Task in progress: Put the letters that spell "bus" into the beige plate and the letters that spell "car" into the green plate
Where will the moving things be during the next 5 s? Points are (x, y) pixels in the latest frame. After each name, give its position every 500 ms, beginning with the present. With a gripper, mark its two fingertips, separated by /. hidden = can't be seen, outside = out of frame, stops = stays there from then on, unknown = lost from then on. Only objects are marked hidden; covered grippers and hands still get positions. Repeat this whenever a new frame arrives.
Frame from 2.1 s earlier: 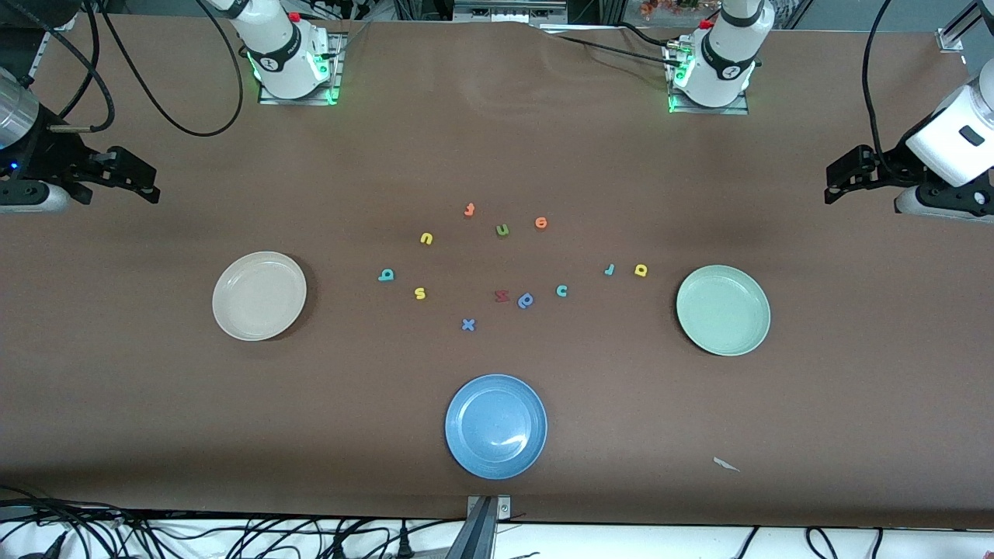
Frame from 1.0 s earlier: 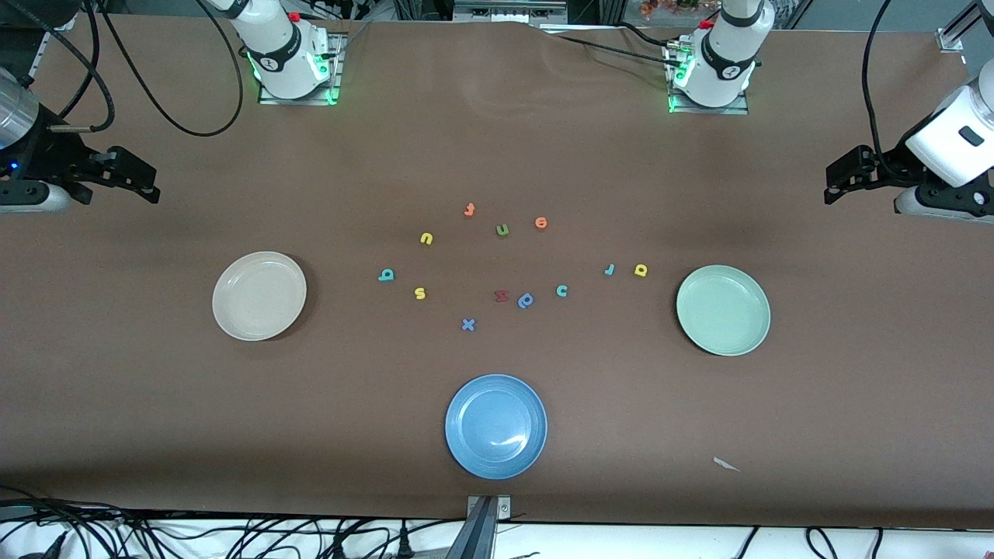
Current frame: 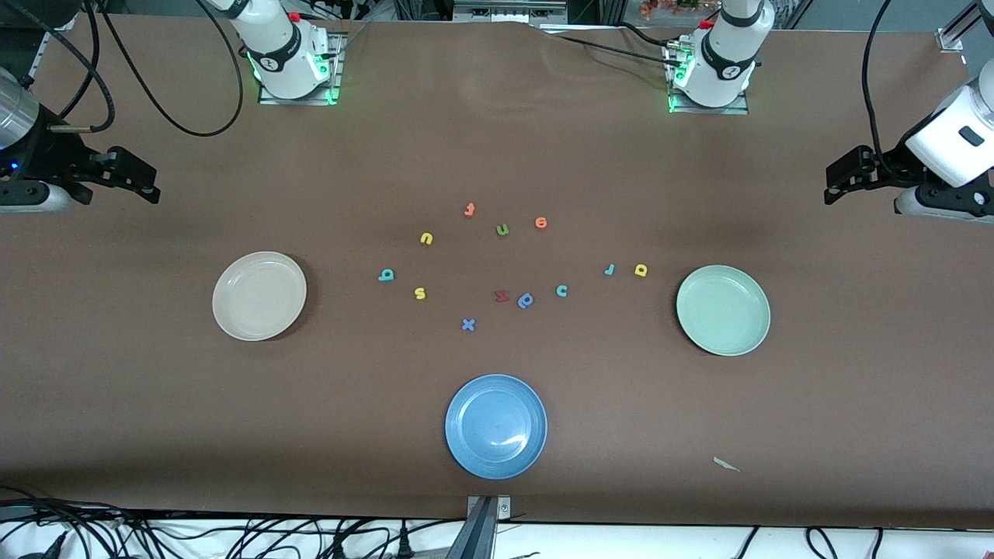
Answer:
robot's left gripper: (827, 200)/(891, 208) (827, 200)/(891, 208) (827, 200)/(891, 208) (825, 200)/(889, 209) (772, 204)/(829, 218) (665, 264)/(713, 277) (567, 283)/(611, 288) (537, 290)/(571, 295) (542, 290)/(569, 294) (547, 286)/(565, 289) (563, 290)/(573, 292)
robot's right gripper: (94, 199)/(156, 199) (94, 199)/(156, 199) (94, 199)/(156, 199) (94, 199)/(156, 199) (96, 200)/(157, 199) (115, 203)/(175, 202) (193, 212)/(249, 216) (304, 221)/(353, 229) (366, 214)/(408, 228) (395, 213)/(430, 228) (404, 219)/(437, 234)

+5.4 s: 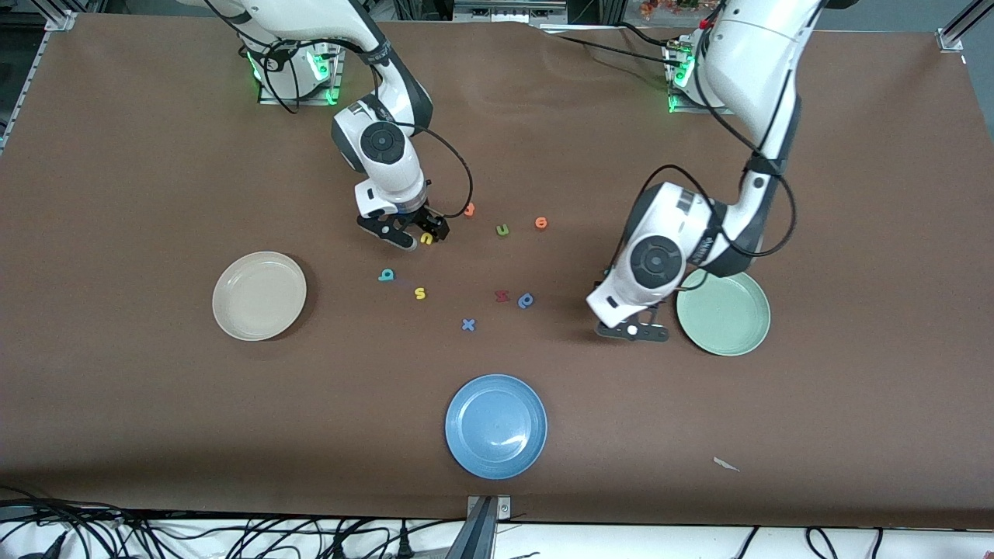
teal letter r: hidden (609, 269) (609, 269) hidden hidden hidden hidden hidden hidden (696, 295) (696, 295)
yellow letter u: (426, 238) (426, 238) (426, 238) (426, 238) (426, 238) hidden hidden hidden hidden (278, 314) (278, 314)
robot's left gripper: (619, 297)/(630, 298) (680, 303)/(692, 304) (661, 296)/(701, 304) (596, 268)/(637, 275) (587, 260)/(620, 266) (592, 262)/(616, 266) (604, 266)/(609, 267) (629, 268)/(633, 269) (706, 285)/(713, 286) (657, 272)/(694, 280) (623, 264)/(648, 270)
robot's right gripper: (404, 224)/(436, 239) (410, 233)/(436, 246) (416, 238)/(434, 247) (419, 239)/(431, 245) (421, 240)/(431, 244) (399, 253)/(410, 256) (315, 282)/(328, 282) (257, 297)/(270, 294) (260, 303)/(294, 297) (316, 287)/(356, 293) (357, 278)/(395, 286)

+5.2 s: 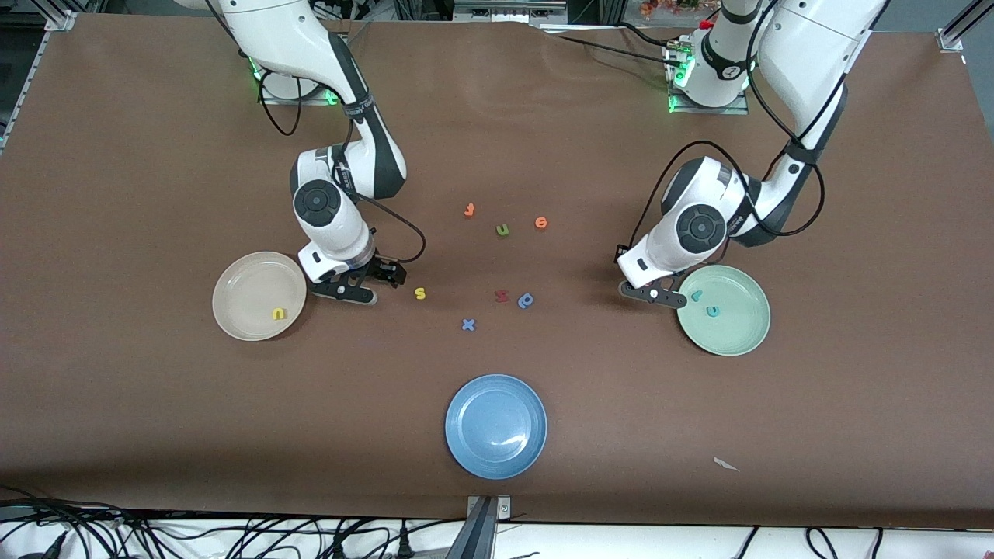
teal letter b: hidden (385, 275) (385, 275) hidden hidden hidden hidden hidden hidden hidden (270, 300)
robot's left gripper: (623, 263)/(651, 270) (627, 266)/(647, 271) (627, 265)/(647, 270) (633, 270)/(646, 274) (648, 270)/(659, 273) (722, 289)/(736, 294) (700, 285)/(740, 301) (718, 244)/(770, 257) (770, 202)/(834, 208) (815, 200)/(880, 204) (821, 200)/(885, 206)
robot's right gripper: (356, 277)/(394, 285) (365, 274)/(400, 280) (368, 276)/(397, 281) (371, 278)/(393, 282) (375, 278)/(393, 281) (377, 279)/(392, 281) (379, 278)/(393, 280) (361, 283)/(376, 284) (290, 292)/(306, 290) (247, 299)/(271, 292) (284, 296)/(327, 291)

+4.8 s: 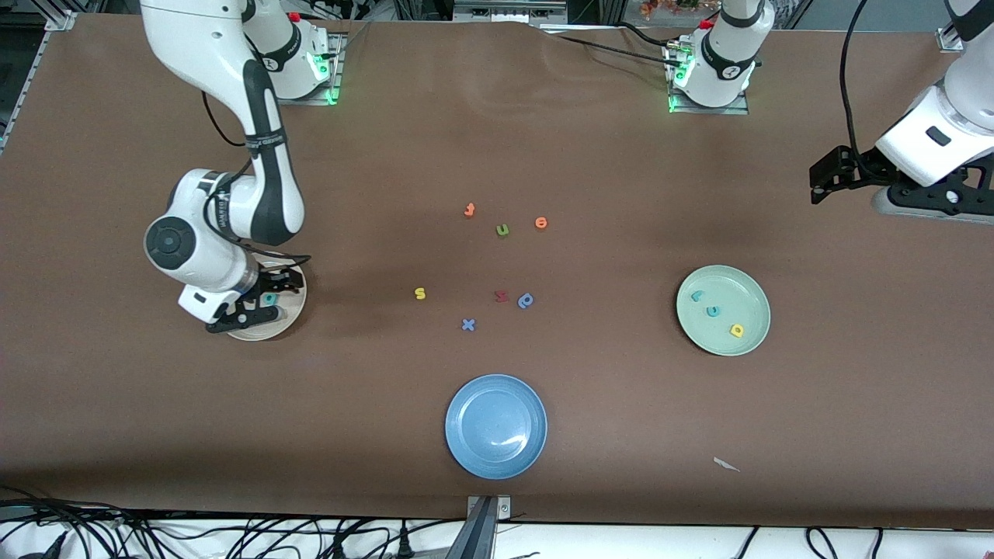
robot's right gripper: (253, 299)/(293, 290) (329, 287)/(370, 287) (376, 286)/(417, 289) (390, 294)/(427, 297) (402, 291)/(431, 293) (408, 296)/(430, 298) (415, 296)/(426, 297) (415, 292)/(425, 293) (337, 305)/(348, 304) (260, 294)/(271, 290) (254, 301)/(284, 291)

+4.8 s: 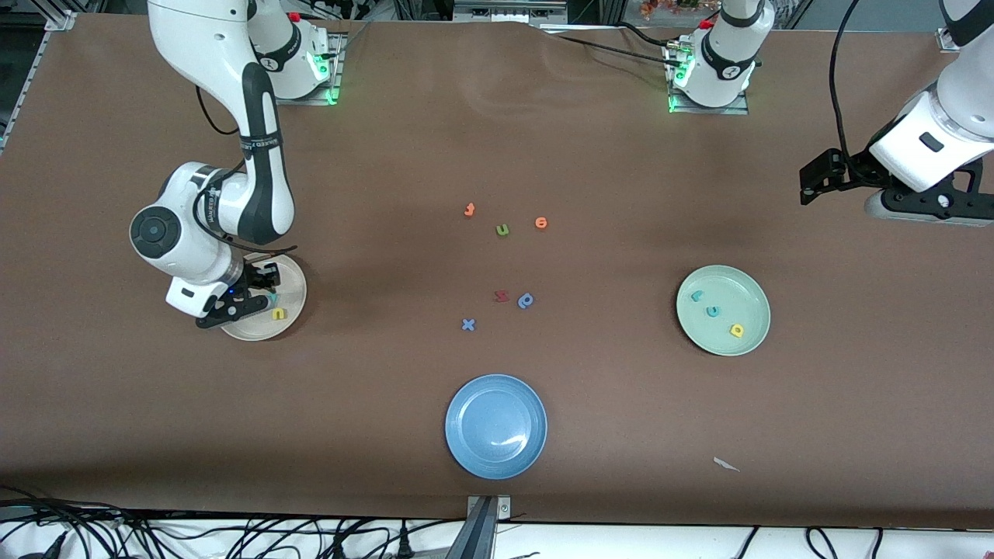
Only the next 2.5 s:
robot's right gripper: (250, 296)/(270, 289) (273, 301)/(316, 291) (298, 279)/(342, 276) (243, 255)/(292, 255) (163, 205)/(219, 206) (144, 197)/(202, 198)

